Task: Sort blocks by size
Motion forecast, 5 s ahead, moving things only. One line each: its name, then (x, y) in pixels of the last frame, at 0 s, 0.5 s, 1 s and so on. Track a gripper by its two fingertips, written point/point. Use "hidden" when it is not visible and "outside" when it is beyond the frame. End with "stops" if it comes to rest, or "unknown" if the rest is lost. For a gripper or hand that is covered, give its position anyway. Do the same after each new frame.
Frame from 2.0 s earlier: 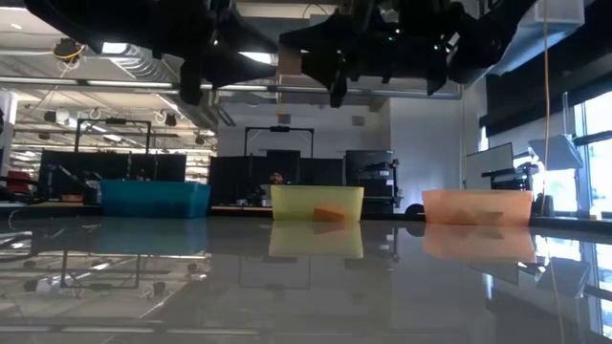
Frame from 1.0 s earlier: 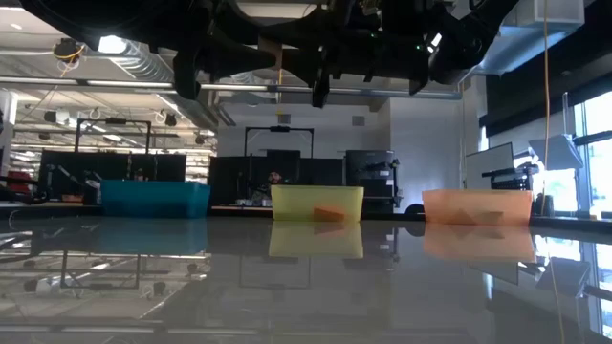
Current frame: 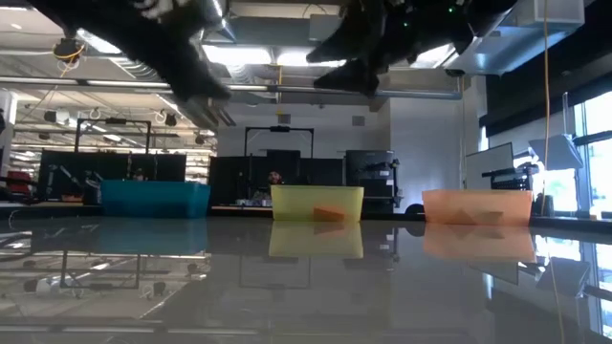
natural wooden block: (218, 93) (181, 152) (170, 179) hidden hidden hidden hidden hidden hidden hidden hidden
robot's left gripper: (226, 88)/(230, 94) (183, 154)/(190, 157) (170, 182)/(178, 186) (167, 183)/(177, 187) (189, 162)/(203, 165) (223, 130)/(232, 127) (237, 113)/(244, 106) (239, 107)/(245, 98) (239, 108)/(245, 99) (235, 114)/(240, 106) (238, 109)/(243, 101)
robot's right gripper: (306, 60)/(313, 84) (308, 80)/(316, 101) (309, 85)/(317, 105) (310, 85)/(317, 105) (342, 81)/(344, 96) (535, 116)/(509, 137) outside outside outside outside outside

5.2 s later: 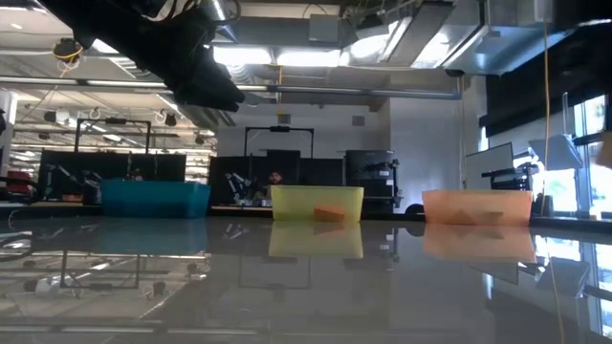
orange block: (608, 151) (451, 133) (371, 98) (306, 70) (301, 65) (296, 61) (286, 62) (252, 88) (200, 125) (172, 168) hidden
robot's left gripper: (238, 109)/(243, 101) (244, 96)/(246, 89) (262, 79)/(260, 78) (289, 57)/(283, 78) (303, 52)/(300, 80) (302, 62)/(301, 74) (301, 61)/(301, 71) (256, 86)/(261, 91) (196, 130)/(202, 133) (164, 176)/(172, 178) (158, 181)/(173, 185)
robot's right gripper: outside/(608, 152) (383, 183)/(380, 181) (306, 88)/(305, 98) (301, 56)/(300, 70) (288, 56)/(287, 72) (288, 52)/(287, 69) (291, 51)/(292, 80) (341, 92)/(349, 108) (343, 101)/(351, 116) stops

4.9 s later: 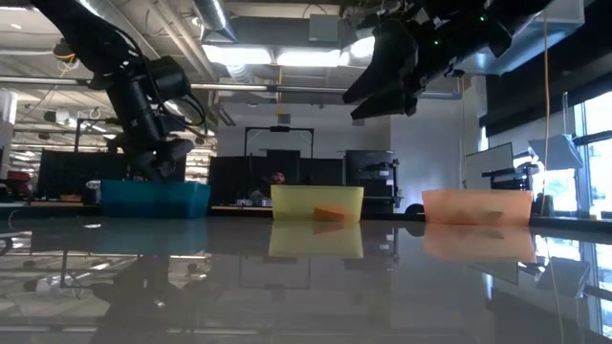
robot's left gripper: (159, 182)/(172, 185) (189, 146)/(201, 147) (213, 133)/(220, 130) (215, 130)/(222, 124) (218, 125)/(227, 119) (222, 121)/(231, 114) (222, 121)/(231, 114) (223, 120)/(232, 112) (225, 118)/(234, 110) (230, 110)/(238, 103) (239, 96)/(243, 92)
robot's right gripper: (344, 102)/(352, 117) (410, 83)/(404, 102) outside outside outside outside outside outside outside outside (450, 150)/(454, 156)

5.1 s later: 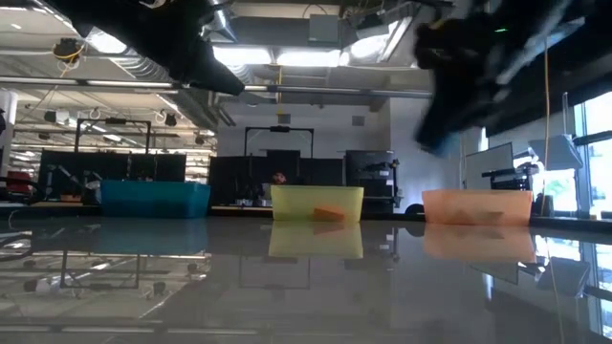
blue block: (439, 141) (323, 98) (310, 80) (296, 62) (276, 67) (252, 87) (238, 99) hidden hidden hidden hidden
robot's left gripper: (240, 93)/(243, 90) (251, 61)/(252, 63) (262, 41)/(259, 51) (293, 43)/(293, 57) (310, 52)/(310, 63) (288, 71)/(289, 79) (221, 115)/(226, 120) (191, 170)/(198, 172) (189, 165)/(201, 168) (212, 131)/(221, 133) (219, 130)/(227, 130)
robot's right gripper: (418, 142)/(423, 148) (308, 90)/(311, 102) (287, 49)/(286, 63) (284, 44)/(283, 59) (283, 44)/(282, 60) (301, 23)/(298, 55) (326, 59)/(332, 84) (326, 75)/(334, 96) (323, 81)/(332, 102) (350, 43)/(347, 74) (495, 76)/(478, 108)

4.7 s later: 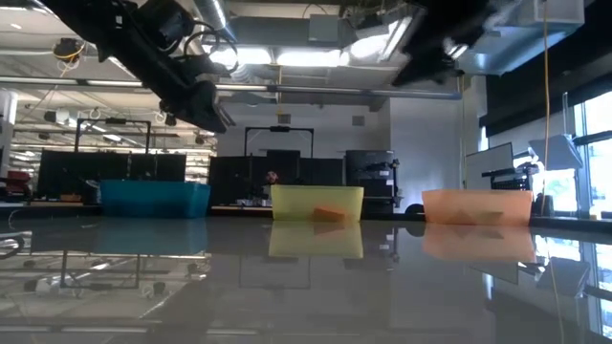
blue block: hidden hidden hidden hidden hidden hidden hidden hidden (492, 173) (358, 119) (306, 100)
robot's left gripper: (216, 130)/(224, 132) (223, 128)/(231, 127) (232, 121)/(240, 112) (237, 112)/(246, 100) (237, 112)/(246, 101) (237, 112)/(246, 101) (237, 112)/(246, 101) (242, 106)/(250, 95) (250, 90)/(255, 81) (251, 81)/(255, 76) (255, 62)/(255, 70)
robot's right gripper: (399, 53)/(391, 84) (563, 52)/(532, 100) outside outside outside outside outside outside (471, 175)/(465, 174) (334, 117)/(335, 123) (298, 93)/(299, 104)

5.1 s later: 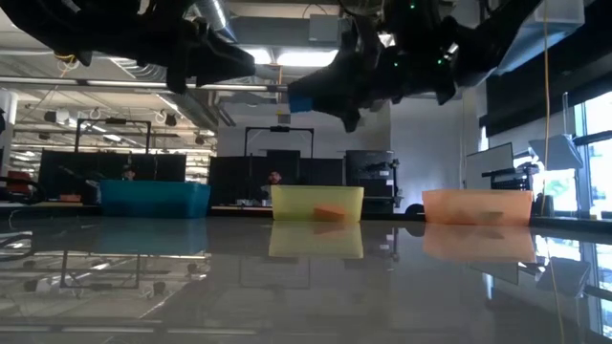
blue block: (300, 97) (292, 79) (290, 72) (286, 62) (267, 58) (241, 61) (211, 77) (174, 114) hidden hidden hidden
robot's left gripper: (255, 62)/(255, 71) (262, 67)/(260, 81) (284, 65)/(282, 81) (292, 58)/(289, 75) (293, 58)/(292, 68) (272, 59)/(272, 64) (205, 82)/(211, 85) (166, 123)/(174, 127) (158, 158)/(166, 160) (155, 166)/(171, 171) (217, 121)/(225, 115)
robot's right gripper: (293, 89)/(294, 101) (286, 69)/(284, 83) (285, 63)/(283, 77) (280, 50)/(278, 65) (276, 47)/(275, 63) (302, 45)/(308, 68) (327, 68)/(333, 87) (327, 70)/(334, 89) (330, 76)/(337, 94) (331, 80)/(338, 97) (350, 79)/(352, 97)

